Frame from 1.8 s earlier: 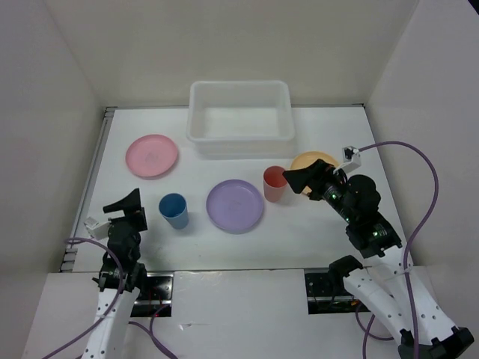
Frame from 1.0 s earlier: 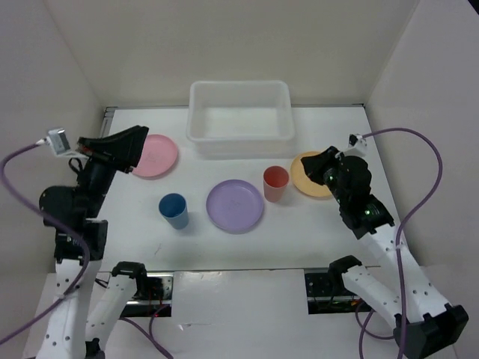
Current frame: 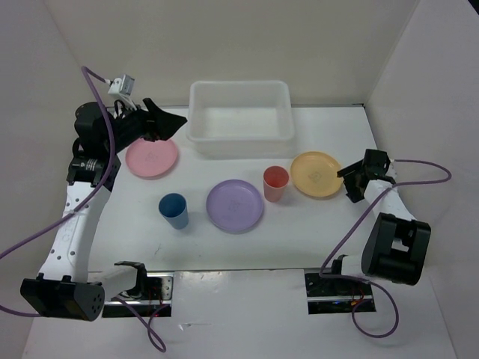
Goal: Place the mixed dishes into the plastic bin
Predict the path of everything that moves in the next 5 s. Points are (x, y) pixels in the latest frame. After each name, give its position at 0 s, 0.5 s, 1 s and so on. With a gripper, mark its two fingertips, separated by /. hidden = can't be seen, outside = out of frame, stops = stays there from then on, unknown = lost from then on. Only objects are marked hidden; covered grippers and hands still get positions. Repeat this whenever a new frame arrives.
orange plate: (316, 174) (316, 174) (290, 152) (264, 130) (238, 107) (232, 108) (230, 112) (231, 117) (231, 122) stops
robot's left gripper: (169, 117)/(185, 118) (168, 120)/(184, 121) (166, 121)/(182, 121) (165, 122)/(181, 122) (150, 119)/(170, 121) (145, 121)/(166, 122) (141, 121)/(163, 121) (139, 123)/(160, 121) (134, 154)/(146, 140) (131, 171)/(139, 155) (137, 180)/(143, 166)
robot's right gripper: (339, 177)/(347, 193) (333, 189)/(337, 196) (338, 187)/(338, 187) (340, 127)/(340, 127) (261, 116)/(261, 116) (253, 119)/(253, 119) (251, 123)/(255, 124) (239, 111)/(259, 118) (247, 64)/(274, 72) (273, 107)/(303, 113) (308, 127)/(334, 135)

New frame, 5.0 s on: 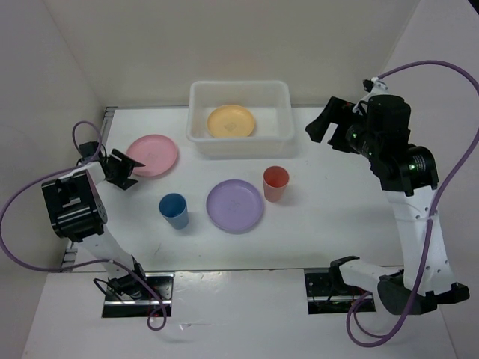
pink plate: (151, 156) (151, 154) (133, 129) (184, 89) (216, 93) (232, 114) (234, 118) stops
robot's left gripper: (137, 180)/(143, 166) (137, 175)/(138, 171) (127, 166)/(127, 166) (157, 86)/(157, 86) (210, 113)/(210, 113) (213, 122)/(213, 122) (209, 125)/(215, 122) (199, 73)/(208, 68) (172, 70)/(183, 66) (163, 82)/(174, 79) (120, 120)/(130, 116)
robot's right gripper: (308, 127)/(334, 135) (300, 128)/(325, 135) (300, 128)/(325, 135) (299, 134)/(323, 142) (297, 140)/(320, 148) (296, 143)/(319, 151) (296, 146)/(318, 154) (289, 181)/(309, 190) (272, 215)/(286, 225) (248, 221)/(260, 234) (245, 224)/(253, 238)

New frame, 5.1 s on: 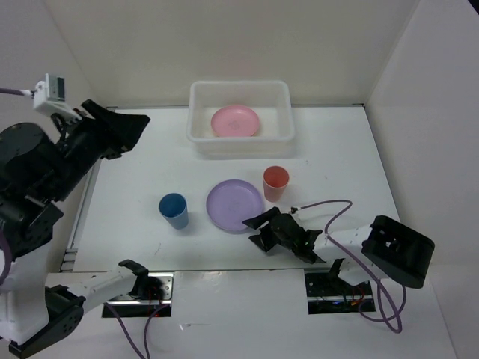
purple plate: (235, 206) (234, 203) (235, 210) (232, 187) (232, 145) (234, 106) (234, 110) (234, 120) stops
robot's left gripper: (135, 120)/(147, 115) (136, 118)/(148, 114) (137, 118)/(150, 114) (148, 116)/(162, 112) (154, 106)/(172, 102) (163, 115)/(181, 113) (161, 114)/(180, 112) (158, 115)/(177, 113) (157, 130)/(176, 128) (169, 163)/(187, 162) (174, 175)/(191, 175)
robot's right gripper: (244, 222)/(250, 236) (234, 223)/(235, 227) (239, 235)/(239, 235) (240, 219)/(240, 219) (254, 113)/(254, 113) (250, 126)/(250, 126) (249, 127)/(249, 128) (245, 122)/(253, 127) (240, 86)/(258, 94) (281, 121)/(305, 129) (285, 182)/(303, 188)

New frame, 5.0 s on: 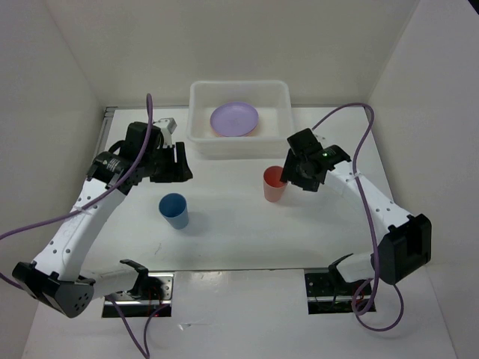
red cup: (275, 183) (275, 183) (271, 148) (267, 120) (264, 118) (266, 119) (268, 127) stops
blue cup: (174, 210) (174, 210) (174, 210) (174, 210) (174, 210) (174, 210) (174, 210) (174, 210) (171, 200) (181, 159) (205, 107)
robot's left gripper: (174, 175)/(191, 175) (175, 178)/(192, 178) (179, 190)/(196, 190) (180, 194)/(196, 194) (179, 197)/(196, 197) (179, 198)/(195, 198) (178, 200)/(195, 200) (180, 203)/(194, 203) (186, 203)/(186, 203) (184, 133)/(184, 133) (215, 107)/(215, 107)
robot's right gripper: (285, 182)/(303, 188) (281, 180)/(290, 183) (288, 168)/(288, 168) (283, 103)/(283, 103) (274, 114)/(274, 114) (277, 121)/(277, 121) (276, 129)/(280, 130) (265, 120)/(288, 124) (262, 85)/(289, 92) (298, 88)/(330, 98) (308, 146)/(337, 154)

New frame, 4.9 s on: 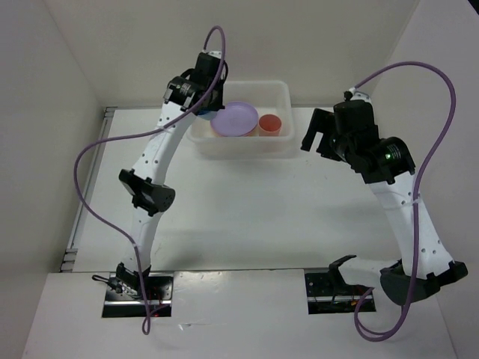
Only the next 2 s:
blue cup: (205, 105) (205, 116) (206, 126) stops
robot's left gripper: (214, 104)/(214, 104) (218, 119)/(218, 119) (214, 129)/(214, 129) (209, 127)/(223, 128) (191, 90)/(217, 89)
robot's right gripper: (305, 140)/(335, 149) (309, 151)/(337, 159) (305, 156)/(332, 165) (305, 156)/(332, 165) (301, 164)/(327, 173)

